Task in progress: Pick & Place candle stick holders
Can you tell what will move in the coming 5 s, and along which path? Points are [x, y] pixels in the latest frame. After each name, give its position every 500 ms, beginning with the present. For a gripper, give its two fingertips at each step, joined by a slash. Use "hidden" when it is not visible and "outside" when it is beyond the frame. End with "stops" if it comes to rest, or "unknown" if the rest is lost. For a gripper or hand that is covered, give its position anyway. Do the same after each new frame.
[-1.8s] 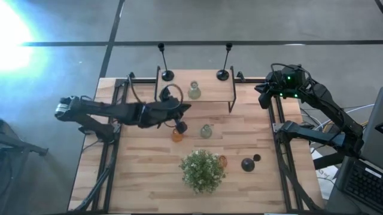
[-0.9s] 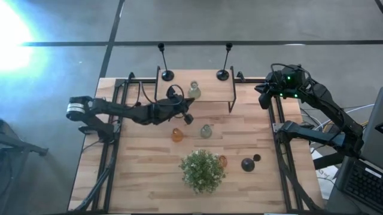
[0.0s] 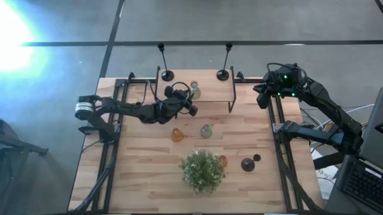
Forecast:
green glass vase: [194, 91] [196, 91] [194, 88] [194, 84] [193, 82] [193, 81] [194, 80] stops
robot's left gripper: [190, 89]/[194, 92] [192, 87]/[196, 90] [191, 84]/[195, 86] [189, 80]/[194, 83] [189, 78]/[193, 81] [190, 76]/[194, 78] [190, 74]/[194, 77] [194, 73]/[198, 76] stops

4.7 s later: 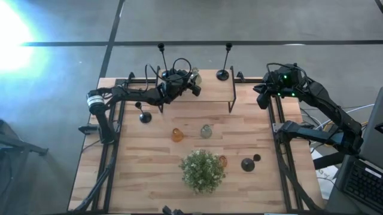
robot's left gripper: [192, 72]/[197, 75] [193, 71]/[198, 74] [194, 71]/[198, 74] [194, 72]/[198, 75] [194, 72]/[199, 76] [195, 72]/[201, 77] [183, 78]/[189, 83] [166, 89]/[172, 96] [152, 97]/[158, 104] [143, 96]/[150, 102] [140, 91]/[147, 97]
robot's right gripper: [253, 89]/[253, 88] [253, 89]/[253, 88] [253, 89]/[253, 88] [253, 89]/[253, 88] [254, 91]/[254, 90] [254, 91]/[254, 90] [254, 91]/[254, 90] [250, 93]/[251, 92] [247, 89]/[247, 88] [228, 102]/[229, 101] [209, 86]/[209, 86]

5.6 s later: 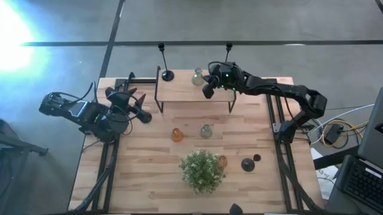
robot's right gripper: [203, 77]/[203, 77] [201, 76]/[201, 76] [201, 74]/[201, 74] [200, 75]/[200, 75] [198, 74]/[198, 74] [208, 79]/[208, 79] [231, 106]/[231, 106] [238, 130]/[238, 130] [238, 140]/[238, 140] [242, 145]/[243, 139] [235, 148]/[237, 141]

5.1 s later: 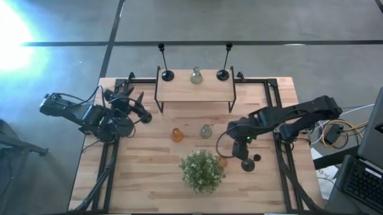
orange glass vase: [221, 162] [221, 162] [221, 162] [221, 162] [221, 162] [221, 155] [220, 124] [223, 103] [224, 95] [225, 90] [226, 91]
robot's right gripper: [233, 149]/[235, 142] [225, 156]/[226, 150] [224, 159]/[225, 153] [223, 159]/[224, 155] [222, 159]/[222, 157] [226, 154]/[226, 153] [224, 122]/[224, 121] [226, 96]/[227, 96] [224, 87]/[224, 87] [227, 83]/[227, 83] [229, 85]/[229, 85]

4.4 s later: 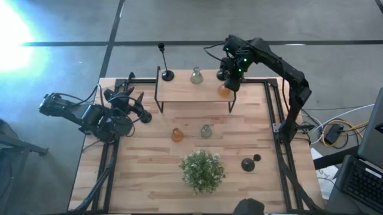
robot's left gripper: [135, 88]/[144, 92] [135, 88]/[144, 92] [135, 88]/[144, 92] [135, 88]/[144, 92] [135, 88]/[144, 92] [135, 88]/[144, 92] [136, 88]/[144, 93] [143, 96]/[150, 103] [153, 111]/[158, 119] [164, 115]/[169, 121] [170, 121]/[173, 128]
robot's right gripper: [227, 84]/[227, 84] [229, 85]/[229, 85] [228, 86]/[229, 86] [227, 86]/[227, 85] [226, 86]/[227, 82] [227, 84]/[229, 80] [233, 78]/[235, 73] [248, 78]/[249, 74] [243, 96]/[243, 93] [241, 99]/[241, 98] [241, 99]/[241, 98]

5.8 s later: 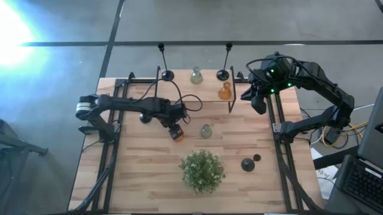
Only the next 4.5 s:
orange glass vase: [177, 136] [177, 136] [178, 134] [178, 115] [173, 98] [174, 92] [173, 92] [170, 92] stops
robot's left gripper: [173, 124]/[177, 130] [173, 126]/[176, 132] [176, 129]/[176, 130] [174, 110]/[175, 111] [168, 90]/[169, 91] [170, 87]/[170, 88] [168, 87]/[169, 87] [165, 87]/[165, 88] [166, 85]/[167, 85] [166, 83]/[168, 85]

